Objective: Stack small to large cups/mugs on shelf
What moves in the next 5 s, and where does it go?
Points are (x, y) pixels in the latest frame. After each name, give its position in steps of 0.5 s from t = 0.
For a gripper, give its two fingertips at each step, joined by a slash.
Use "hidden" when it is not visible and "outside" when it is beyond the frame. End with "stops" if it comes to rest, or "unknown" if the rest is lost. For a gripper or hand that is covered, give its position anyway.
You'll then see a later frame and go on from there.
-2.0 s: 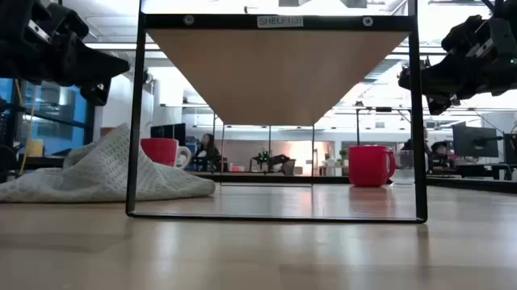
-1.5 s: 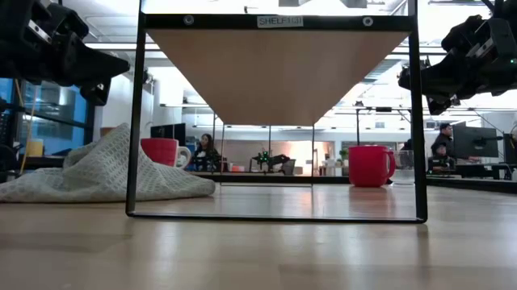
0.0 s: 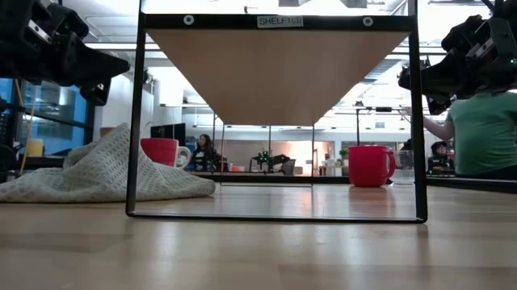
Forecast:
robot's left gripper: (128, 67)/(128, 67) (128, 67)/(128, 67) (128, 67)/(128, 67) (128, 66)/(128, 66) (128, 56)/(128, 56) outside outside outside outside (126, 27)/(134, 13) (121, 83)/(137, 83)
robot's right gripper: (396, 96)/(396, 96) (396, 96)/(396, 96) (396, 96)/(396, 96) (396, 96)/(396, 96) (396, 96)/(396, 96) (396, 96)/(396, 96) (394, 97)/(394, 97) outside outside outside outside/(329, 8)

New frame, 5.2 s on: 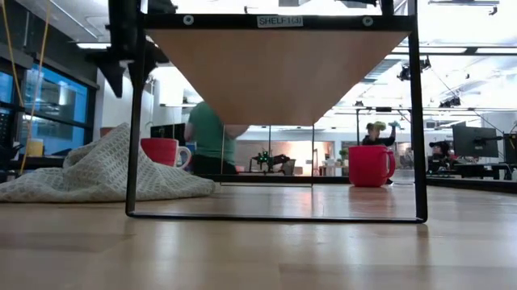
tall terracotta cup: (117, 155) (117, 155) (117, 155) (117, 155) (117, 155) (113, 152) (90, 135) (139, 59) (210, 11) hidden hidden
robot's left gripper: (120, 97)/(138, 98) (124, 121)/(141, 124) (125, 128)/(141, 133) (132, 130)/(140, 132) (128, 133)/(140, 136) (124, 144)/(130, 145) (107, 127)/(107, 127) (146, 37)/(146, 37) (226, 11)/(226, 11) (229, 40)/(229, 40) (234, 59)/(234, 59)

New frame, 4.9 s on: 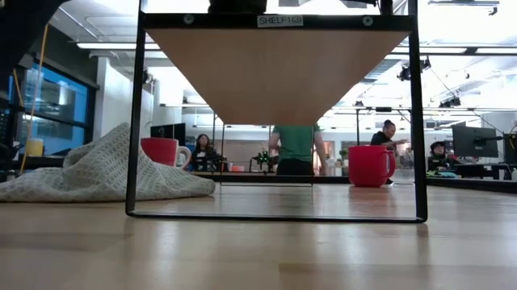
robot's left gripper: (234, 59)/(234, 59) (233, 60)/(234, 58) (232, 63)/(237, 58) (236, 47)/(242, 39) outside outside (252, 54)/(252, 54) (256, 81)/(256, 81) (253, 83)/(253, 83) stops

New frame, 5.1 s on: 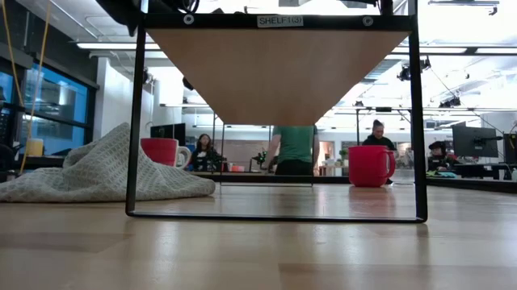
robot's left gripper: (250, 82)/(250, 82) (255, 80)/(255, 80) outside outside outside outside outside outside outside outside outside
robot's right gripper: outside/(329, 9) outside/(329, 9) outside/(328, 4) outside outside outside outside/(329, 11) stops

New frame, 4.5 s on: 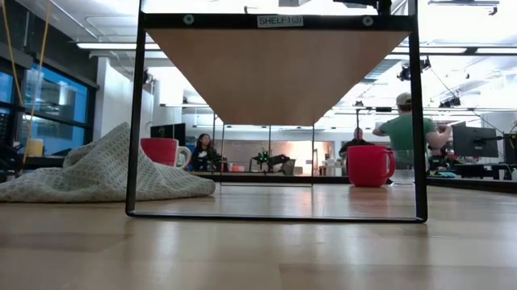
tall terracotta cup: hidden hidden (218, 23) (236, 40) (253, 24) (266, 20) (284, 17) (291, 16) (295, 15) (300, 15) (303, 15)
robot's left gripper: outside outside (212, 38)/(212, 38) (228, 45)/(228, 45) (247, 32)/(247, 32) (256, 31)/(256, 31) (264, 25)/(264, 25) (276, 17)/(276, 17) (278, 14)/(279, 13) (278, 15)/(286, 3) outside
robot's right gripper: outside/(329, 11) outside/(329, 11) (327, 1)/(330, 14) (327, 3)/(330, 15) outside/(325, 1) outside/(300, 17) (285, 10)/(300, 25) (296, 19)/(305, 28) (305, 27)/(305, 27) stops

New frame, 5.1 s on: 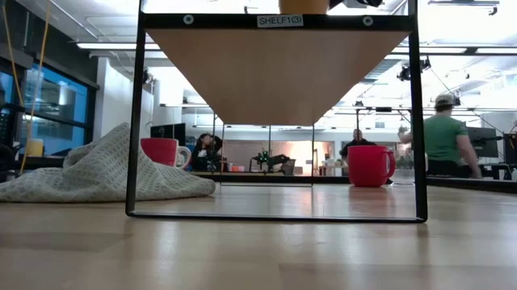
robot's left gripper: outside outside outside outside outside outside outside outside (187, 18)/(200, 0) (166, 95)/(179, 90) (164, 126)/(174, 126)
robot's right gripper: (310, 31)/(310, 31) (311, 52)/(311, 52) (301, 71)/(301, 71) (301, 81)/(301, 81) (299, 79)/(304, 82) (299, 69)/(308, 74) (354, 37)/(366, 46) (371, 25)/(380, 39) (365, 17)/(371, 35) stops

